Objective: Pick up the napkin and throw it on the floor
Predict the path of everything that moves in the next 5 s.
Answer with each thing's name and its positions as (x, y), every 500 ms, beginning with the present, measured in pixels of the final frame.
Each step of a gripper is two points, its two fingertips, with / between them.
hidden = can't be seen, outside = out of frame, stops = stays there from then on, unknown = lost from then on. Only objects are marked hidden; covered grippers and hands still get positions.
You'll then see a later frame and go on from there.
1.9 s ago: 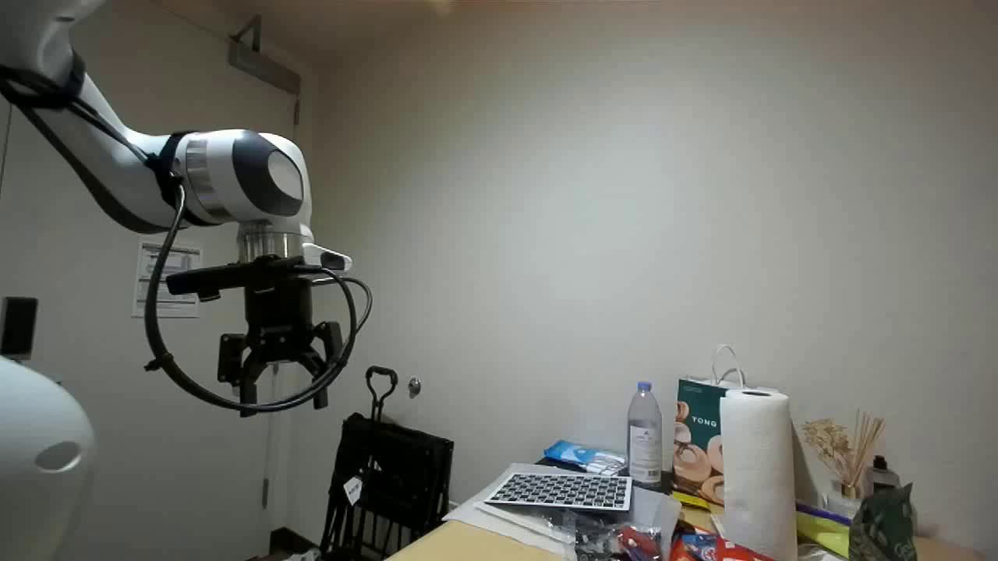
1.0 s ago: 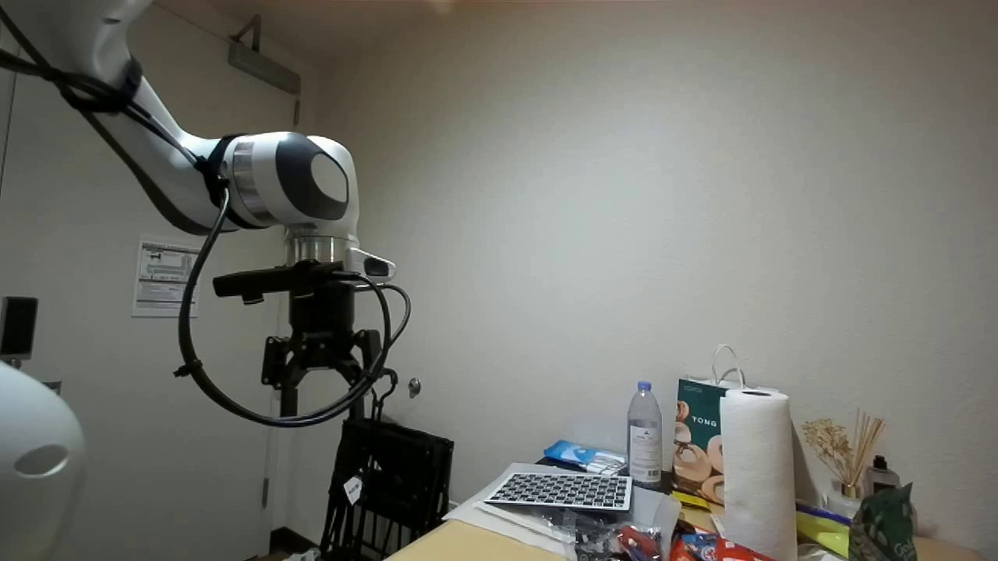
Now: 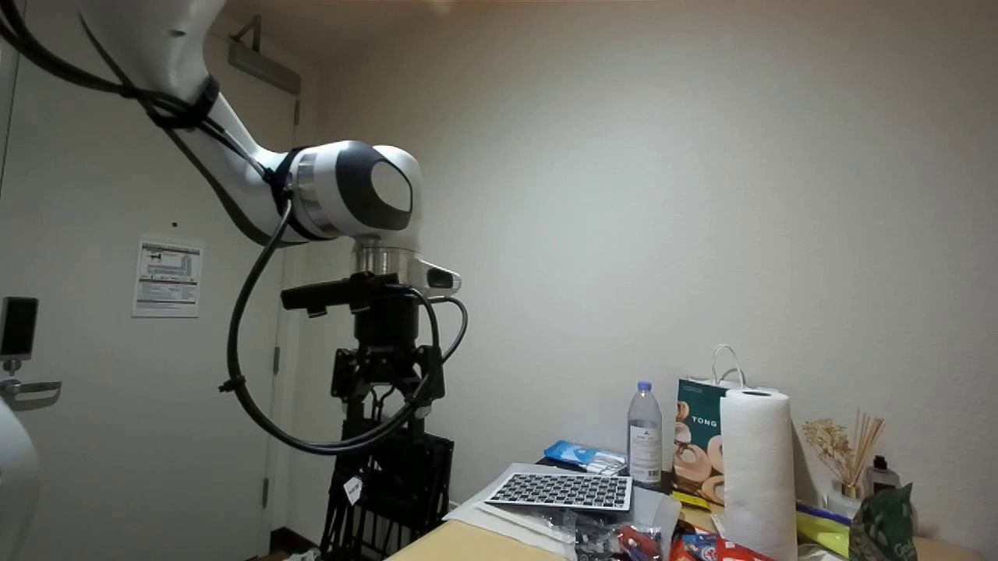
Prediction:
gripper: (413, 441)/(357, 437) (480, 463)/(428, 452) (487, 466)/(435, 455) (544, 507)/(491, 487) (541, 502)/(490, 482) (567, 535)/(521, 507) outside/(563, 553) outside/(566, 554) outside outside outside

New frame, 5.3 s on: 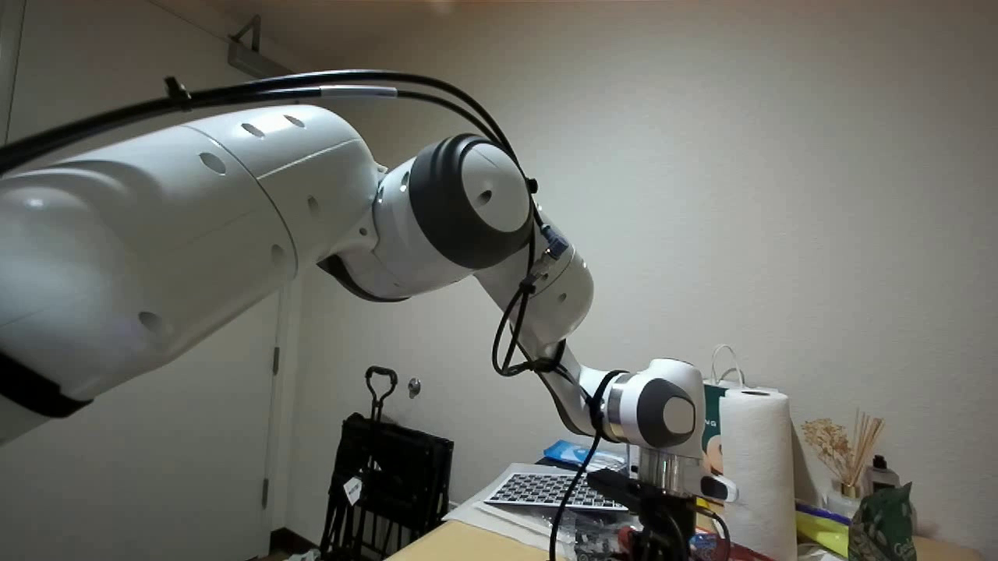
white paper napkin: hidden hidden (601, 541) (547, 511) (498, 501) (449, 493) (420, 496) (404, 499) (390, 504) (376, 510) hidden
gripper: outside outside (599, 549)/(598, 549) (529, 491)/(528, 490) (520, 488)/(519, 488) (435, 487)/(435, 487) (424, 490)/(424, 490) (393, 493)/(392, 493) (362, 503)/(361, 503) (368, 502)/(367, 502) (380, 502)/(365, 502)

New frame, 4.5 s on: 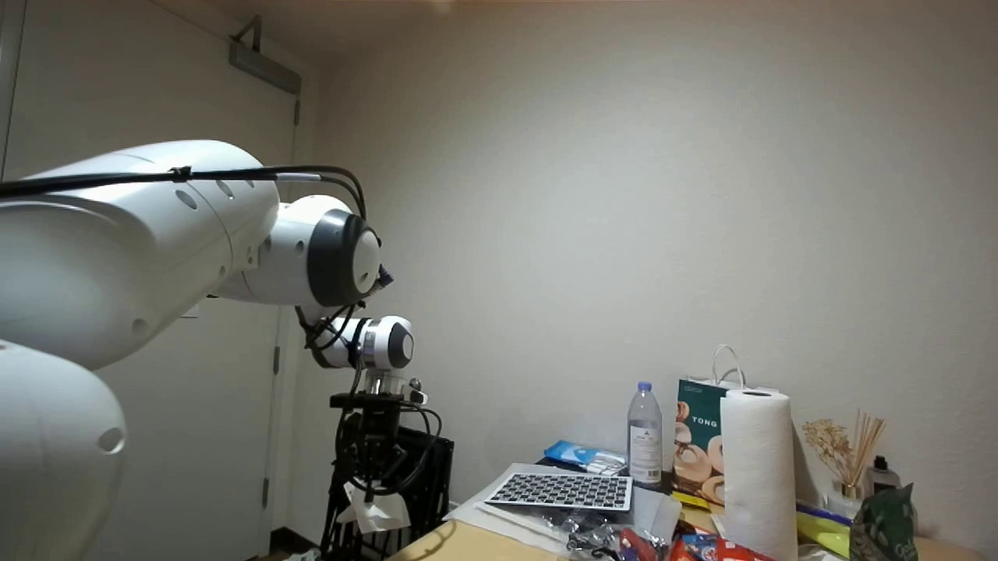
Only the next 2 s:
gripper: (368, 502)/(367, 502) (379, 502)/(365, 502) (391, 499)/(358, 497) (410, 461)/(371, 462) (419, 401)/(385, 407)

